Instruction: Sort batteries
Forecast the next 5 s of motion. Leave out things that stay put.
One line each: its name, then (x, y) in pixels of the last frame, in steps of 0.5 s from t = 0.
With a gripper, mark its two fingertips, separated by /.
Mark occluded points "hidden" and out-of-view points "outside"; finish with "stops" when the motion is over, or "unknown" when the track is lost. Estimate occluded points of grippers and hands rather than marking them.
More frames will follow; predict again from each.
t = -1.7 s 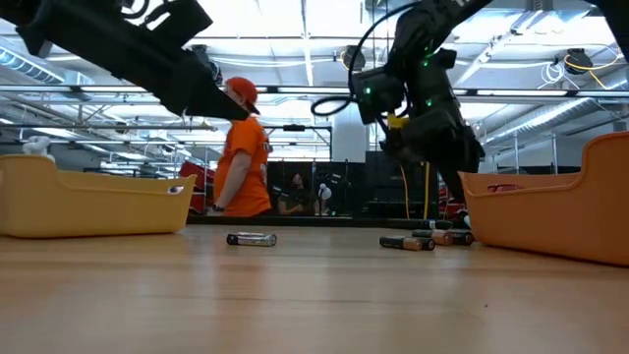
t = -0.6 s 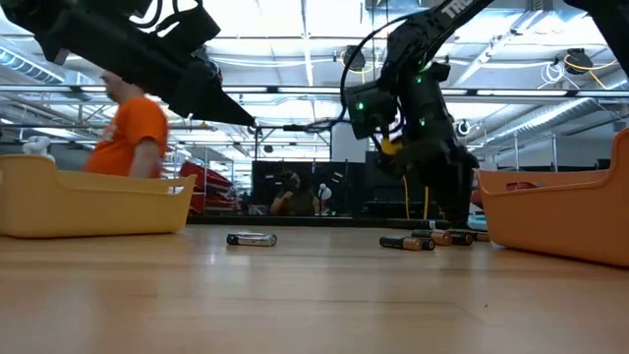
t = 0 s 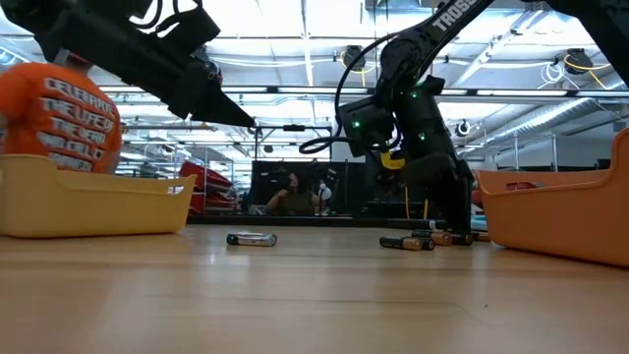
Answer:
black and copper battery: (470, 235) (437, 178) (440, 125) (560, 99) hidden hidden hidden hidden hidden hidden hidden
robot's left gripper: (250, 118)/(254, 121) (250, 118)/(254, 121) (249, 119)/(253, 122) (251, 119)/(254, 119) (248, 120)/(250, 120) (246, 124)/(248, 124) (246, 124)/(248, 125) (245, 125)/(247, 125) stops
robot's right gripper: (464, 244)/(465, 243) (416, 228)/(416, 228) (450, 111)/(450, 111) (541, 123)/(540, 124) (591, 239)/(589, 238) (583, 242)/(579, 241) (587, 199)/(581, 199) (479, 135)/(469, 138) (416, 182)/(385, 181) (429, 208)/(396, 202) (428, 209)/(390, 200)

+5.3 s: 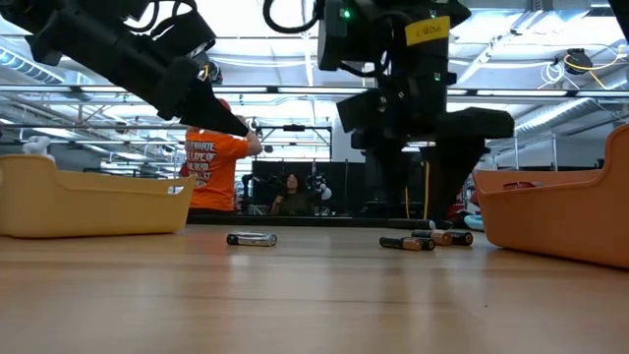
black and copper battery: (432, 237) (432, 237) (432, 237) (432, 237) (429, 235) (426, 233) (431, 212) (495, 152) hidden hidden hidden
robot's right gripper: (436, 222)/(396, 212) (454, 245)/(410, 233) (454, 247)/(410, 236) (451, 250)/(415, 244) (456, 265)/(421, 258) (450, 248)/(420, 244) (446, 207)/(419, 206) (498, 140)/(469, 151) (563, 165)/(511, 168) (516, 143)/(474, 150) (426, 183)/(408, 178)

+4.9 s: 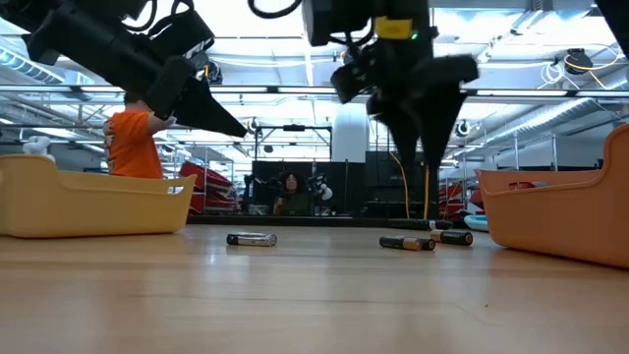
black and copper battery: (452, 237) (452, 237) (452, 237) (446, 232) (446, 179) (585, 65) hidden hidden hidden hidden hidden
black and copper battery: (401, 243) (401, 243) (401, 243) (401, 243) (401, 243) (401, 243) (401, 243) (401, 243) (401, 243) (401, 243) (386, 244)
robot's left gripper: (244, 131)/(246, 131) (243, 132)/(246, 132) (243, 132)/(245, 133) (243, 132)/(245, 133) (243, 132)/(245, 133) (242, 133)/(245, 133) (244, 130)/(247, 130) (245, 131)/(249, 131) (246, 150)/(248, 152) stops
robot's right gripper: (435, 171)/(411, 167) (452, 224)/(456, 216) (448, 242)/(454, 236) (445, 247)/(445, 247) (423, 185)/(423, 186) (625, 67)/(618, 74) (601, 86)/(587, 97) (410, 123)/(404, 130) (410, 225)/(397, 219) (412, 235)/(406, 233) (417, 257)/(412, 252)

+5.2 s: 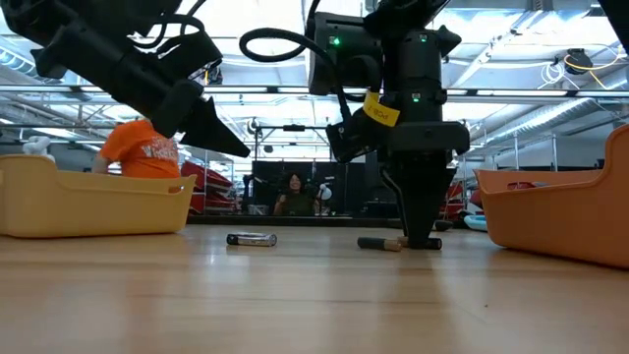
black and copper battery: (420, 243) (488, 173) (557, 102) hidden hidden hidden hidden hidden hidden hidden hidden
black and copper battery: (379, 244) (379, 244) (379, 244) (379, 244) (379, 244) (381, 244) (406, 229) (439, 209) hidden hidden hidden
robot's right gripper: (419, 260)/(415, 256) (433, 230)/(433, 230) (565, 127)/(560, 131) (412, 119)/(414, 129) (382, 200)/(384, 202) (370, 224)/(372, 225) (382, 255)/(382, 254) (445, 164)/(445, 164) (592, 140)/(580, 144) (442, 131)/(440, 128) (379, 129)/(379, 129)

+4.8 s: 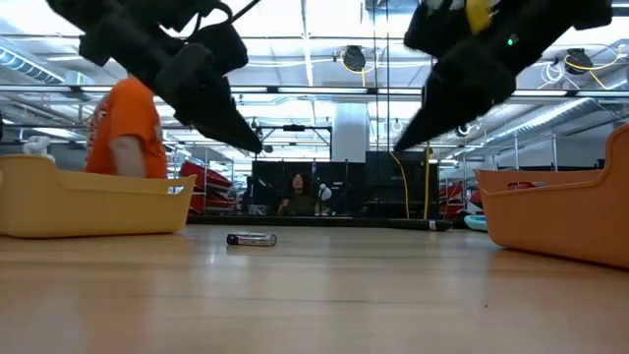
silver and black battery: (251, 240) (251, 240) (251, 240) (251, 240) (253, 240) (255, 240) (255, 239) (244, 239) (242, 239) (149, 168) (100, 169)
silver and black battery: (257, 238) (257, 238) (257, 238) (257, 238) (257, 238) (259, 238) (281, 236) (303, 234) (317, 233) (329, 232) (338, 231)
robot's left gripper: (263, 148)/(263, 143) (261, 145)/(257, 139) (258, 190)/(250, 190) (236, 221)/(221, 224) (256, 227)/(244, 234) (257, 230)/(245, 237) (249, 238)/(234, 244) (256, 250)/(245, 257) (246, 264)/(243, 266) (164, 176)/(161, 176) (114, 178)/(111, 179)
robot's right gripper: (394, 151)/(394, 150) (384, 103)/(384, 104) (410, 68)/(410, 70) (419, 78)/(419, 80) (419, 79)/(419, 81) (419, 79)/(419, 81) (420, 80)/(420, 82) (420, 80)/(420, 82) (421, 78)/(421, 80) (434, 91)/(434, 93) (432, 84)/(431, 86)

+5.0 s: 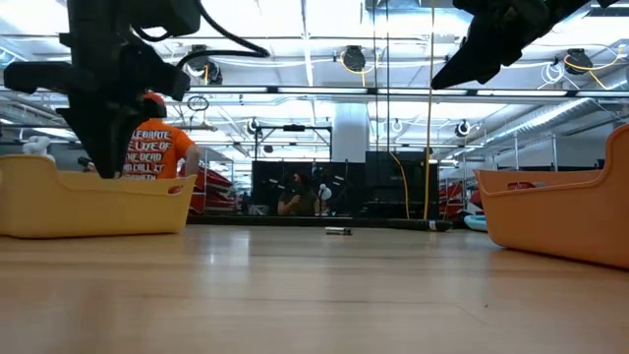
robot's left gripper: (114, 178)/(111, 179) (108, 177)/(105, 178) (105, 177)/(96, 181) (197, 125)/(193, 131) (307, 155)/(305, 161) (352, 193)/(351, 199) (353, 216)/(354, 221) (349, 224)/(350, 229) (342, 227)/(341, 233) (343, 228)/(338, 234) (339, 226)/(333, 234)

